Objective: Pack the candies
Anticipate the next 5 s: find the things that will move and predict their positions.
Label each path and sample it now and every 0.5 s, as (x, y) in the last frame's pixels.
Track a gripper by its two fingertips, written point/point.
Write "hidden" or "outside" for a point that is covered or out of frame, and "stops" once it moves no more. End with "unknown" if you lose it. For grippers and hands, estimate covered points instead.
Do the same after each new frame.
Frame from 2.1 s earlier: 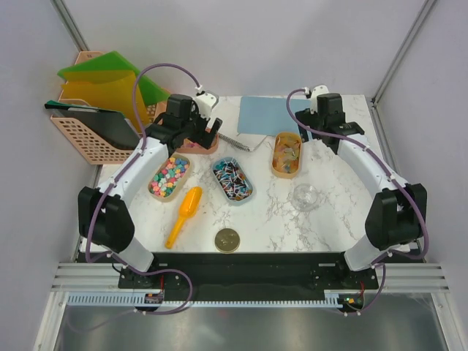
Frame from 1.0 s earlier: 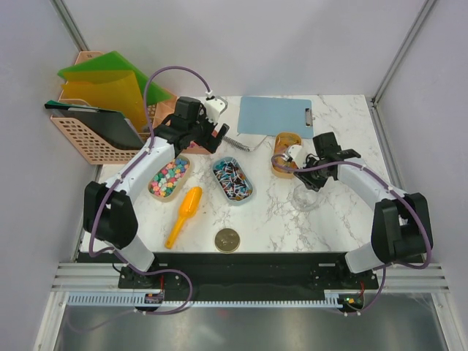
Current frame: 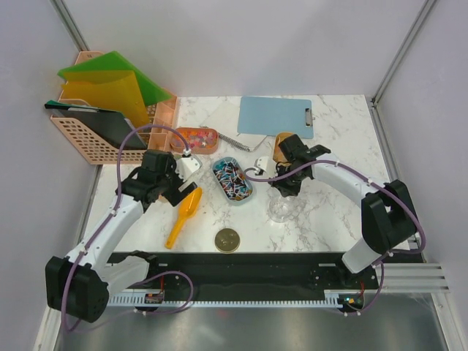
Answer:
yellow plastic scoop: (184, 215) (184, 215) (184, 215) (184, 215) (184, 215) (184, 215) (191, 195) (208, 151) (216, 125) (217, 127) (221, 129)
robot's left gripper: (167, 173)/(182, 193) (165, 196)/(176, 219) (180, 178)/(188, 195) (185, 177)/(192, 190) (179, 185)/(188, 195) (180, 199)/(185, 203) (189, 193)/(189, 193) (206, 126)/(206, 126) (205, 118)/(205, 118) (206, 125)/(206, 125) (206, 125)/(206, 125)
robot's right gripper: (283, 195)/(283, 195) (275, 197)/(277, 183) (275, 191)/(278, 177) (276, 189)/(279, 175) (276, 189)/(279, 175) (277, 188)/(280, 175) (278, 185)/(281, 171) (282, 137)/(290, 129) (244, 137)/(257, 127) (220, 153)/(234, 139) (223, 154)/(231, 147)

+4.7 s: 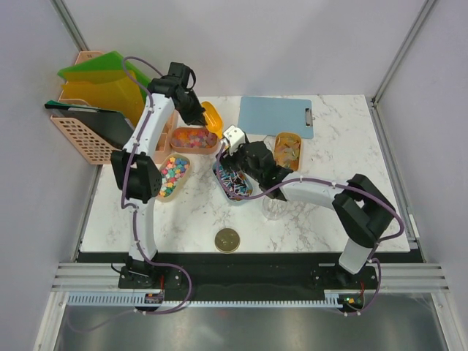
yellow plastic scoop: (217, 128) (223, 130) (236, 135) (244, 147) (247, 159) (244, 163) (242, 165) (242, 169) (244, 166) (246, 164) (254, 157)
robot's left gripper: (206, 124)/(206, 124) (206, 126)/(206, 126) (192, 120)/(210, 117) (205, 147)/(211, 164) (226, 145)/(227, 163) (237, 149)/(236, 158) (238, 158)/(238, 158) (238, 166)/(238, 166) (241, 159)/(241, 159) stops
robot's right gripper: (218, 157)/(232, 144) (230, 148)/(232, 147) (252, 142)/(255, 137) (273, 159)/(273, 153) (270, 162)/(270, 157) (267, 163)/(266, 158) (265, 163)/(265, 158) (276, 165)/(275, 149) (267, 170)/(265, 157) (264, 168)/(261, 155) (262, 162)/(261, 155)

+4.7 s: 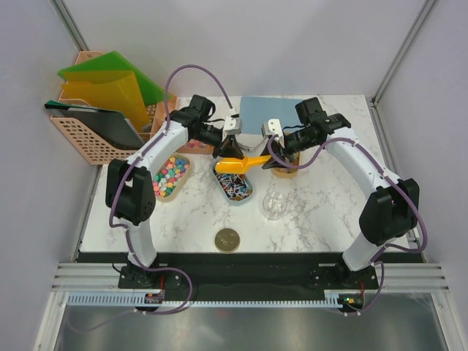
yellow plastic scoop: (246, 163) (262, 151) (277, 139) (288, 132) (291, 132) (293, 132) (296, 134) (300, 136) (293, 141) (287, 151) (283, 149)
blue tray of lollipops: (233, 180) (233, 180) (233, 180) (232, 180) (232, 180) (234, 180) (240, 176) (247, 166) (246, 166) (241, 167) (241, 167)
robot's left gripper: (244, 158)/(244, 158) (244, 154)/(243, 160) (227, 136)/(228, 136) (221, 185)/(221, 185) (229, 196)/(229, 196) (241, 195)/(241, 195) (260, 178)/(260, 178) (266, 150)/(266, 151) (222, 154)/(222, 154) (219, 165)/(219, 165) (208, 164)/(208, 164)
robot's right gripper: (262, 167)/(260, 157) (262, 162)/(261, 155) (281, 149)/(283, 143) (297, 135)/(300, 130) (301, 135)/(304, 129) (302, 137)/(306, 132) (304, 137)/(308, 132) (311, 140)/(315, 135) (300, 142)/(300, 136) (293, 150)/(293, 144) (290, 147)/(290, 141)

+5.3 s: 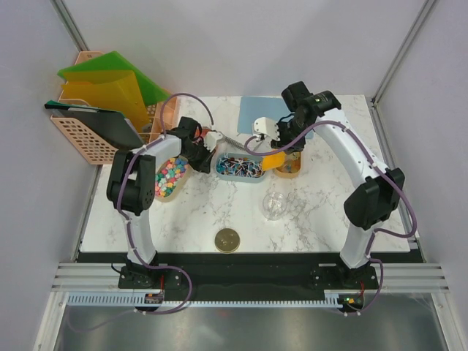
yellow plastic scoop: (282, 156) (278, 158) (276, 158) (272, 161) (269, 169) (263, 168) (260, 168) (264, 170) (284, 174) (300, 181) (296, 195)
blue tray of lollipops: (241, 167) (244, 168) (247, 168) (247, 168) (249, 172) stops
robot's left gripper: (210, 172)/(210, 172) (219, 176)/(219, 176) (221, 177)/(221, 177) (221, 178)/(221, 178) (222, 178)/(222, 178) (224, 176)/(224, 176) (224, 176)/(224, 176) (223, 172)/(226, 175) (218, 162)/(222, 166) (215, 148)/(219, 152) (215, 146)/(218, 150)
robot's right gripper: (286, 153)/(285, 146) (280, 156)/(279, 150) (283, 158)/(283, 152) (282, 161)/(281, 156) (282, 174)/(282, 169) (276, 166)/(277, 161) (276, 172)/(277, 167) (282, 176)/(283, 171) (302, 169)/(303, 163) (323, 180)/(322, 174) (324, 186)/(321, 180)

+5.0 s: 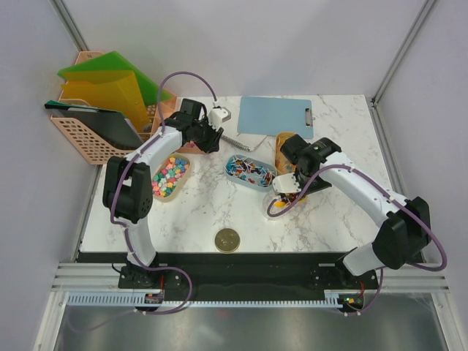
yellow plastic scoop: (296, 196) (293, 192) (294, 188) (281, 173) (272, 160) (267, 153) stops
robot's left gripper: (215, 146)/(218, 149) (215, 147)/(219, 151) (217, 147)/(221, 151) (233, 141)/(237, 143) (238, 148)/(241, 148) (243, 151)/(243, 151) (243, 157)/(243, 157) stops
robot's right gripper: (324, 186)/(322, 180) (320, 181)/(318, 175) (325, 177)/(322, 170) (305, 169)/(305, 163) (292, 161)/(293, 154) (285, 156)/(285, 149) (306, 158)/(316, 139) (292, 162)/(295, 144) (286, 164)/(286, 149) (283, 159)/(284, 149) (284, 157)/(284, 151)

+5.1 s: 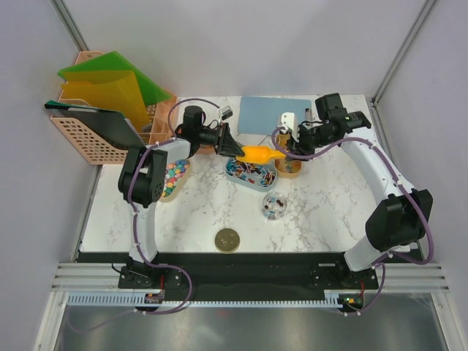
yellow plastic scoop: (266, 154) (291, 158) (287, 158) (284, 166) (276, 162) (271, 166) (273, 169) (282, 169) (291, 170) (294, 176) (295, 185)
robot's left gripper: (244, 156)/(244, 155) (264, 150)/(267, 150) (218, 159)/(218, 159) (218, 171)/(218, 171) (227, 179)/(227, 179) (229, 181)/(229, 181) (229, 181)/(229, 181) (222, 180)/(222, 181) (221, 171)/(223, 172) (219, 167)/(221, 168) (220, 162)/(222, 163)
robot's right gripper: (286, 158)/(287, 152) (311, 161)/(311, 154) (301, 157)/(300, 151) (294, 165)/(295, 160) (284, 163)/(285, 157) (282, 168)/(284, 163) (283, 176)/(284, 171) (290, 170)/(291, 165) (305, 176)/(306, 170) (326, 185)/(325, 179) (325, 176)/(323, 170)

